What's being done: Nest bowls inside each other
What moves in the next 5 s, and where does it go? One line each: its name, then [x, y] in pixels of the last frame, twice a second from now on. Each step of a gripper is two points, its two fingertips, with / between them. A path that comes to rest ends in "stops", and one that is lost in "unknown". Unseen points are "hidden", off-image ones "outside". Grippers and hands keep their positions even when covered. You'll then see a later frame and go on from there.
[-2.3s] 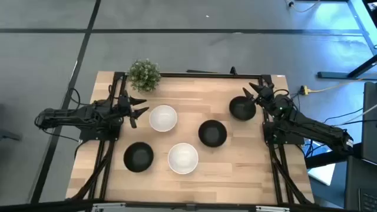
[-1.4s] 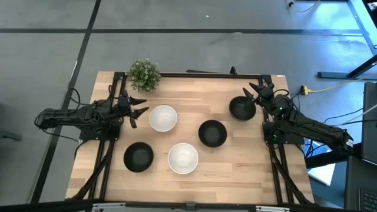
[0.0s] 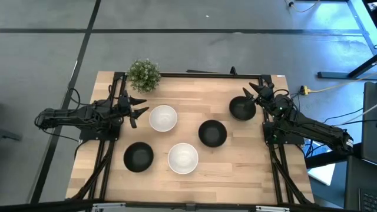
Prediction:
robot's right gripper: [243, 88]/[249, 83] [243, 88]/[249, 83] [241, 91]/[246, 86] [238, 95]/[245, 87] [238, 94]/[245, 87] [241, 100]/[248, 94] [248, 106]/[257, 101] [246, 102]/[256, 97] [247, 104]/[255, 100] stops

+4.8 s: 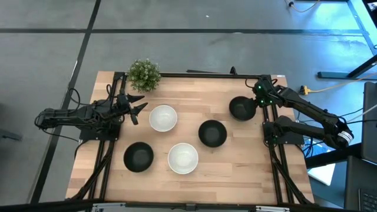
black bowl: [243, 108] [242, 108] [242, 109] [240, 108] [237, 103] [230, 111] [211, 125] [192, 144] [185, 156] [184, 159] [183, 159]
robot's right gripper: [248, 104]/[253, 102] [249, 106]/[253, 105] [249, 106]/[252, 105] [248, 105]/[249, 104] [245, 98]/[246, 98] [237, 102]/[237, 101] [215, 114]/[215, 114] [195, 134]/[195, 133] [190, 144]/[190, 144] [188, 147]/[189, 146] [188, 148]/[189, 145]

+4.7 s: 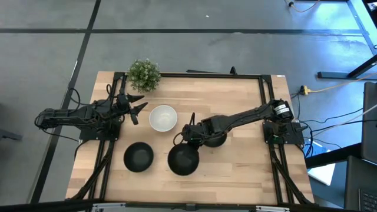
robot's right gripper: [188, 147]/[189, 145] [188, 148]/[189, 144] [185, 143]/[187, 138] [196, 123]/[198, 118] [211, 120]/[213, 116] [220, 124]/[224, 120] [217, 127]/[222, 121] [217, 126]/[223, 119] [218, 130]/[225, 124] [220, 129]/[222, 126] [221, 128]/[222, 127]

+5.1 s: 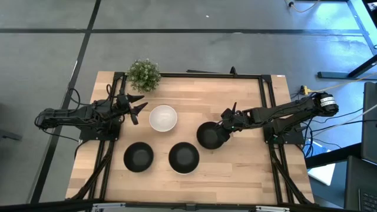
robot's right gripper: [221, 128]/[221, 127] [221, 127]/[221, 127] [218, 125]/[218, 125] [219, 124]/[219, 124] [219, 126]/[219, 126] [217, 127]/[217, 126] [215, 128]/[218, 125] [214, 130]/[216, 126] [214, 131]/[216, 128] [212, 131]/[214, 127] [208, 128]/[210, 124]

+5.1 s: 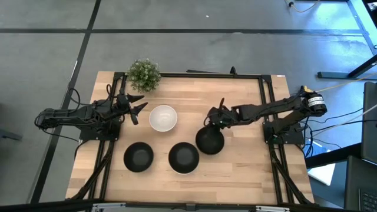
black bowl: [210, 140] [210, 140] [210, 140] [209, 140] [209, 140] [204, 141] [198, 143] [193, 149] [189, 155] [187, 156] [186, 156]
robot's right gripper: [207, 127]/[209, 123] [213, 128]/[216, 124] [214, 131]/[216, 127] [215, 130]/[215, 129] [215, 129]/[215, 129] [212, 121]/[212, 121] [203, 126]/[203, 126] [194, 141]/[194, 141] [193, 141]/[193, 141] [191, 141]/[191, 141] [190, 143]/[190, 141]

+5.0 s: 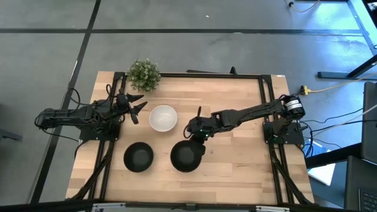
robot's left gripper: [144, 96]/[147, 102] [144, 96]/[147, 102] [144, 96]/[147, 102] [144, 96]/[147, 102] [144, 96]/[147, 101] [144, 97]/[148, 105] [147, 102]/[150, 111] [148, 104]/[150, 111] [150, 104]/[154, 110] [152, 107]/[157, 113] [150, 111]/[155, 116]
robot's right gripper: [190, 143]/[190, 141] [188, 129]/[189, 123] [212, 103]/[215, 96] [223, 111]/[225, 104] [229, 104]/[232, 99] [230, 102]/[233, 96] stops

